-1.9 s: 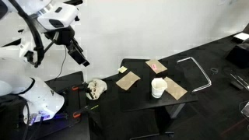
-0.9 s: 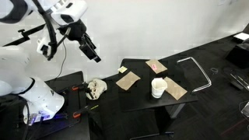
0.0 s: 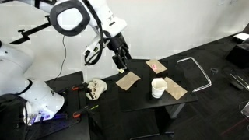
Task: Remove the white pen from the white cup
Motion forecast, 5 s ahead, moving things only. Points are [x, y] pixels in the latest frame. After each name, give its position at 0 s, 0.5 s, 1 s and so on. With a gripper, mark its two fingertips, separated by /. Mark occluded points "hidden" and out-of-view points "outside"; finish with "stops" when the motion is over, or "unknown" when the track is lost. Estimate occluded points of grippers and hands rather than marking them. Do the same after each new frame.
gripper: [129, 71]/[130, 59] [140, 71]/[144, 59] [146, 72]/[152, 61] [148, 75]/[154, 65] [147, 77]/[155, 67] [147, 77]/[155, 67] [149, 80]/[156, 70] [154, 82]/[159, 75] [157, 83]/[161, 78] [157, 84]/[161, 79] [157, 86]/[161, 82]

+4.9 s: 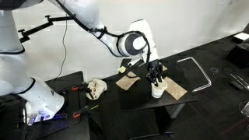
white pen with blue cap: [159, 85] [159, 85] [159, 85] [159, 86] [161, 86] [162, 86] [163, 83] [165, 71] [164, 61] [156, 56] [144, 60]
gripper: [157, 86]/[161, 82] [158, 86]/[161, 83] [159, 87]/[162, 83] [161, 88]/[164, 84] [162, 88]/[164, 86] [162, 87]/[163, 86] [163, 83]/[164, 82] [165, 73]/[165, 71] [166, 59]/[166, 58] [157, 55]/[157, 54] [145, 59]/[145, 57]

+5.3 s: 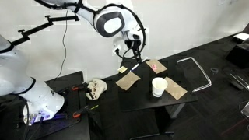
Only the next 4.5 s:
white pen with blue cap: [139, 64] [135, 71] [131, 79] [130, 86] [130, 90] [132, 92] [134, 94] [136, 96] stops
gripper: [141, 63]/[140, 62] [137, 70]/[136, 69] [134, 78]/[133, 77] [132, 84]/[131, 83] [133, 89]/[132, 88] [134, 90]/[133, 89] [135, 91]/[134, 89] [140, 90]/[133, 86] [143, 82]/[135, 76] [143, 71]/[136, 65]

